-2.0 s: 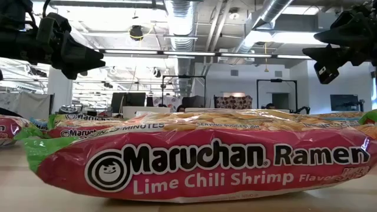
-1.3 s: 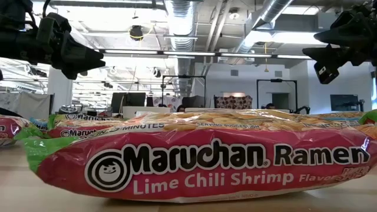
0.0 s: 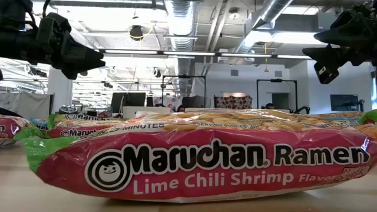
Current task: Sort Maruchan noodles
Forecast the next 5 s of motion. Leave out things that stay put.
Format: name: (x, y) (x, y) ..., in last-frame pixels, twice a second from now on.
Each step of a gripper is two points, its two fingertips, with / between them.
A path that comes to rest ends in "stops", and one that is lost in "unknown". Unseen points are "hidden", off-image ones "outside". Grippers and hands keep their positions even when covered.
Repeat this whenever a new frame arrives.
robot's left gripper: (104, 64)/(102, 58) (104, 64)/(102, 58) (104, 64)/(102, 58) (104, 66)/(103, 56) (104, 62)/(103, 51) (104, 62)/(105, 50) (103, 48)/(104, 36) (97, 14)/(95, 0) outside outside (147, 21)/(149, 10)
robot's right gripper: (316, 40)/(304, 55) (316, 40)/(304, 54) (316, 40)/(304, 55) (316, 40)/(304, 55) (313, 37)/(302, 51) (308, 27)/(299, 44) (307, 7)/(298, 24) outside/(303, 1) outside outside outside

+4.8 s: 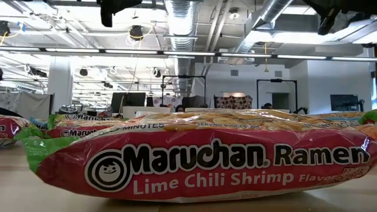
robot's left gripper: (142, 1)/outside (146, 50)/(151, 41) (144, 62)/(149, 52) (145, 46)/(149, 36) (129, 62)/(133, 52) (128, 89)/(133, 81) (122, 111)/(127, 105) (117, 117)/(123, 112) (110, 124)/(115, 118) (111, 128)/(116, 123) (109, 131)/(112, 128)

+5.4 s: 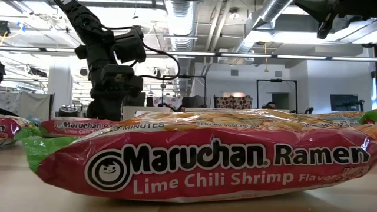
pink and green ramen packet: (85, 127) (101, 122) (117, 113) (135, 107) (143, 93) (144, 85) (145, 76) (147, 74) (151, 97) (149, 102) (147, 106)
robot's left gripper: (117, 128)/(117, 127) (129, 109)/(129, 109) (138, 95)/(138, 95) (148, 86)/(148, 86) (149, 70)/(149, 70) (149, 50)/(149, 50) (146, 44)/(146, 44) (153, 58)/(153, 58) (157, 83)/(157, 83) (154, 88)/(154, 88) (155, 88)/(155, 88)

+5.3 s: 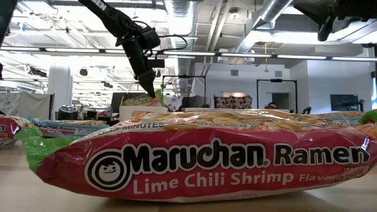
robot's left gripper: (153, 96)/(153, 96) (152, 96)/(152, 96) (151, 96)/(152, 97) (163, 71)/(165, 68) (143, 98)/(145, 97) (139, 103)/(141, 103) (142, 111)/(144, 110) (151, 87)/(153, 85) (173, 44)/(174, 40) outside outside
robot's right gripper: outside/(293, 6) outside/(293, 6) outside/(293, 6) outside/(293, 8) outside/(292, 12) outside/(292, 12) outside/(292, 12) outside/(292, 10) outside outside outside

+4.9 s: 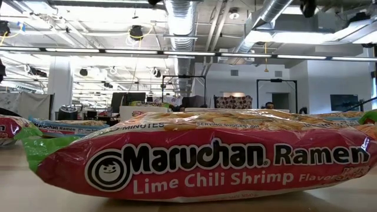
pink and green ramen packet: (203, 156) (203, 156) (203, 156) (203, 156) (203, 156) (203, 156) (203, 155) (196, 157) (187, 159) (181, 159) (179, 159)
orange ramen packet: hidden hidden hidden hidden hidden hidden hidden hidden hidden (188, 89) (207, 77)
robot's left gripper: outside outside outside (111, 2)/outside outside outside outside outside outside outside (138, 7)/outside
robot's right gripper: outside outside/(270, 13) (268, 10)/(281, 41) (249, 54)/(267, 84) (199, 54)/(206, 84) (192, 96)/(200, 112) (203, 119)/(211, 133) (204, 140)/(215, 152) (202, 140)/(204, 142) (192, 100)/(193, 101) (215, 47)/(215, 47)

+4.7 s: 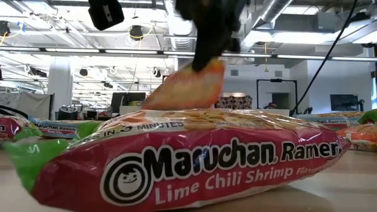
orange ramen packet: (188, 89) (219, 69) (239, 64) (243, 82) (248, 100) hidden hidden hidden hidden hidden hidden
robot's left gripper: outside (147, 16)/(147, 7) (163, 21)/(163, 16) (160, 31)/(162, 27) (157, 36)/(159, 32) (153, 40)/(155, 37) (148, 43)/(150, 41) (149, 40)/(151, 37) (151, 33)/(153, 29) (150, 23)/(151, 19) (150, 23)/(151, 19)
robot's right gripper: (196, 71)/(196, 71) (227, 41)/(227, 41) (246, 55)/(246, 55) (252, 80)/(252, 80) (251, 95)/(251, 95) (251, 102)/(250, 102) (252, 102)/(252, 101) (257, 87)/(257, 86) (251, 65)/(252, 68) (281, 55)/(282, 60) (311, 69)/(317, 74)

